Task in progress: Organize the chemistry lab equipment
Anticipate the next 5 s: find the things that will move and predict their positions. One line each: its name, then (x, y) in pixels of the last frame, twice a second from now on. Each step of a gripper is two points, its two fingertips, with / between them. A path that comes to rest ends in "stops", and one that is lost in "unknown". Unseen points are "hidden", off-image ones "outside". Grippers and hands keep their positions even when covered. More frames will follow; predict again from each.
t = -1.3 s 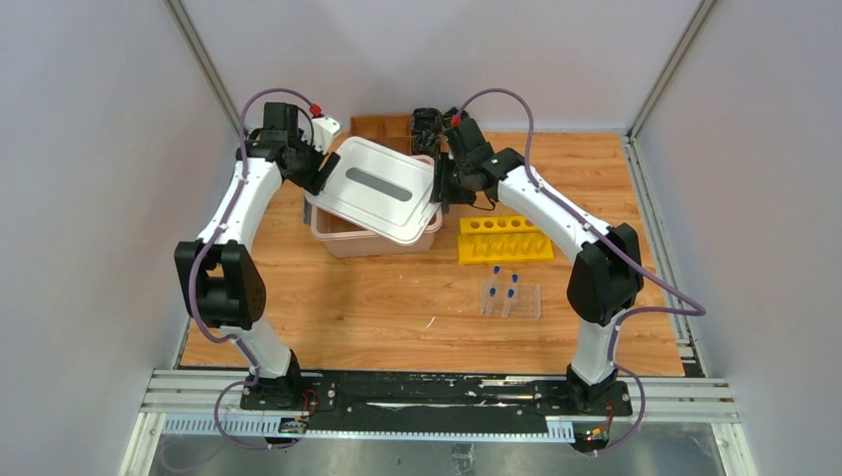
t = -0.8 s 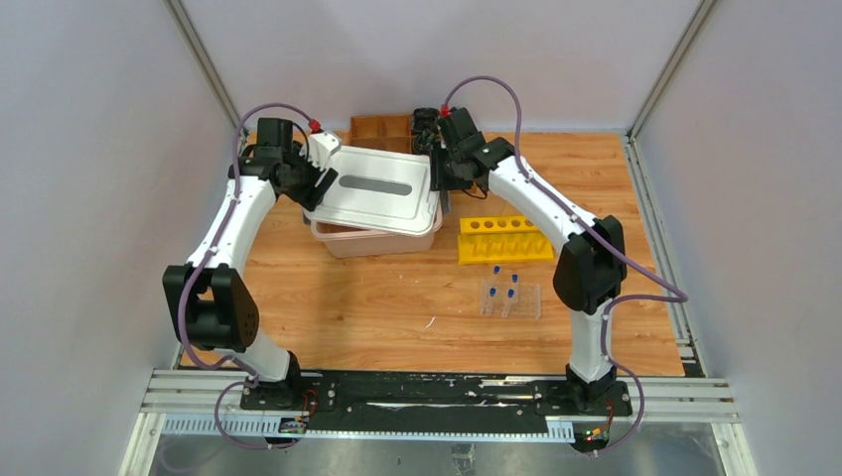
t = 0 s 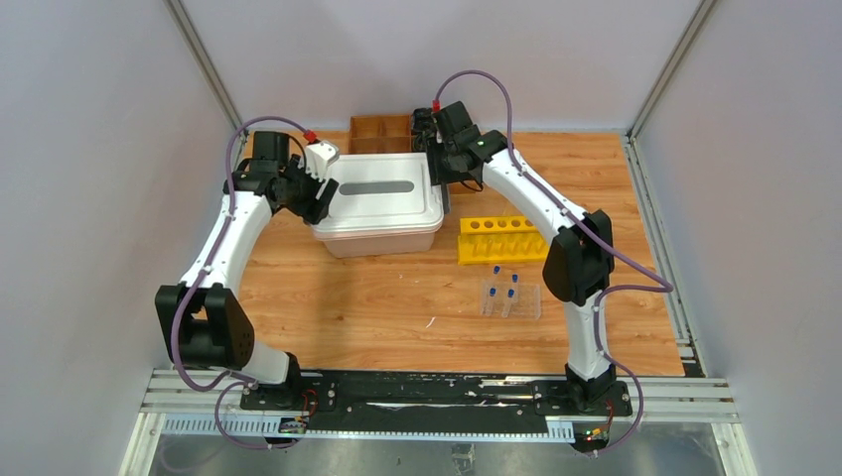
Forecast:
robot's left gripper: (306, 198)/(328, 213) (309, 206)/(330, 219) (303, 213)/(324, 225) (296, 196)/(325, 211) (296, 183)/(325, 198) (296, 182)/(324, 197) (299, 182)/(324, 197) (303, 184)/(324, 198) (299, 186)/(324, 203) (293, 202)/(323, 212) (309, 216)/(328, 215)
robot's right gripper: (432, 182)/(449, 179) (432, 181)/(450, 178) (423, 190)/(441, 187) (420, 199)/(438, 195) (427, 190)/(460, 189) (422, 198)/(450, 205) (418, 195)/(440, 205) (420, 195)/(440, 199) (425, 202)/(442, 203) stops

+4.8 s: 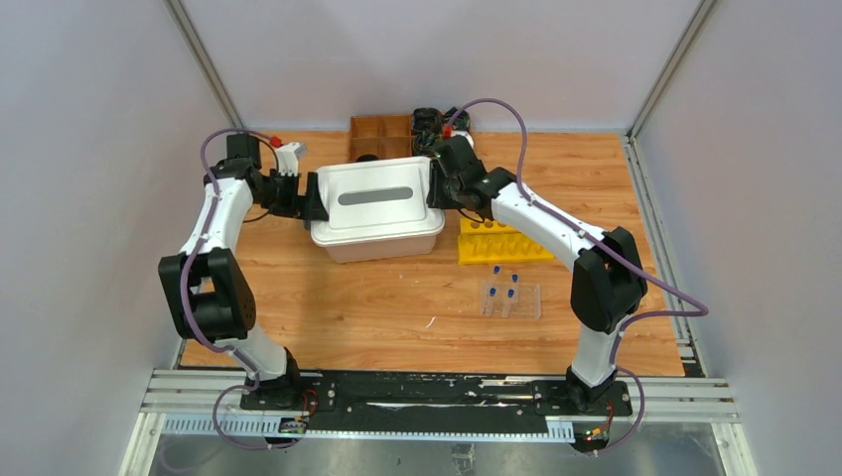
white lid with grey handle: (376, 200) (378, 200) (378, 200) (379, 200) (381, 200) (383, 202) (384, 202) (388, 202) (395, 201) stops
pale pink plastic bin: (378, 214) (379, 214) (379, 214) (381, 214) (382, 215) (383, 216) (384, 217) (388, 216) (396, 216) stops
robot's left gripper: (303, 214)/(328, 216) (310, 216)/(328, 213) (309, 212)/(329, 213) (314, 210)/(330, 212) (317, 208)/(332, 210) (305, 165)/(338, 173) (249, 204)/(288, 209) (282, 228)/(315, 232) (299, 219)/(332, 225) (303, 235)/(337, 243) (299, 227)/(334, 235)
robot's right gripper: (431, 200)/(444, 200) (430, 202)/(443, 202) (431, 203)/(444, 203) (431, 203)/(444, 203) (433, 204)/(447, 203) (437, 168)/(476, 164) (591, 187)/(631, 207) (588, 257)/(625, 273) (578, 244)/(615, 257) (563, 250)/(601, 256) (562, 240)/(600, 245)

